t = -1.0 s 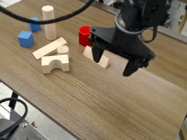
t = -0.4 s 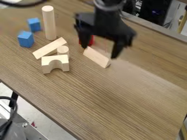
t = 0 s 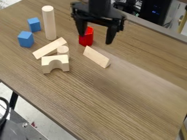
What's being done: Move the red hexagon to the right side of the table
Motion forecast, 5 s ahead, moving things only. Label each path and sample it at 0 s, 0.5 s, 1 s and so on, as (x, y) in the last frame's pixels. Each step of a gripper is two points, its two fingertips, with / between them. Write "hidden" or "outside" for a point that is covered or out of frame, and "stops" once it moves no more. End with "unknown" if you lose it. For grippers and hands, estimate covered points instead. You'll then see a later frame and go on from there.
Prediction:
red hexagonal block: (86, 36) (86, 36) (85, 36) (85, 35) (85, 35) (84, 36) (84, 36) (92, 31) (118, 45) (137, 63) (152, 73)
black robot gripper: (82, 36)/(108, 44) (89, 34)/(112, 42) (89, 30)/(110, 36) (84, 27)/(105, 32) (75, 25)/(96, 30) (75, 31)/(94, 34) (75, 34)/(92, 36) (82, 28)/(101, 32) (107, 40)/(128, 47) (126, 58)/(147, 68) (142, 68)/(161, 79)

